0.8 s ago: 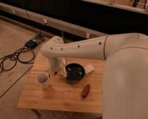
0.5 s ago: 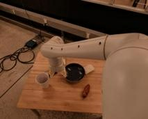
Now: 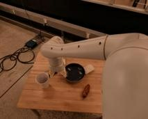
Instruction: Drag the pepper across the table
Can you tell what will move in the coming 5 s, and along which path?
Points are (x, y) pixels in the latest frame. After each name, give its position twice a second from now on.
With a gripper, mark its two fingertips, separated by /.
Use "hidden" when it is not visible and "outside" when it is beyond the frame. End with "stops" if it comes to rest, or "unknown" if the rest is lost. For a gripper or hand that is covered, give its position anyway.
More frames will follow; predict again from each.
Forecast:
robot's right gripper: (52, 78)/(66, 77) (52, 78)/(66, 77) (52, 78)/(66, 77) (52, 78)/(66, 77) (54, 79)/(68, 77) (65, 80)/(79, 80) (73, 87)/(86, 90) (77, 93)/(90, 97) (78, 93)/(91, 97) (79, 94)/(90, 97) (83, 97)/(84, 97)

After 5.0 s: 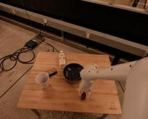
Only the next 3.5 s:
red pepper: (85, 94) (81, 97) (75, 99) (69, 101) (63, 102) (60, 102) stops
robot's right gripper: (83, 97)/(84, 97) (80, 100)/(81, 100) (74, 105)/(75, 105) (68, 107)/(69, 107) (62, 105)/(63, 105) (58, 105)/(61, 105) (53, 105)/(65, 105) (52, 105)/(66, 104)

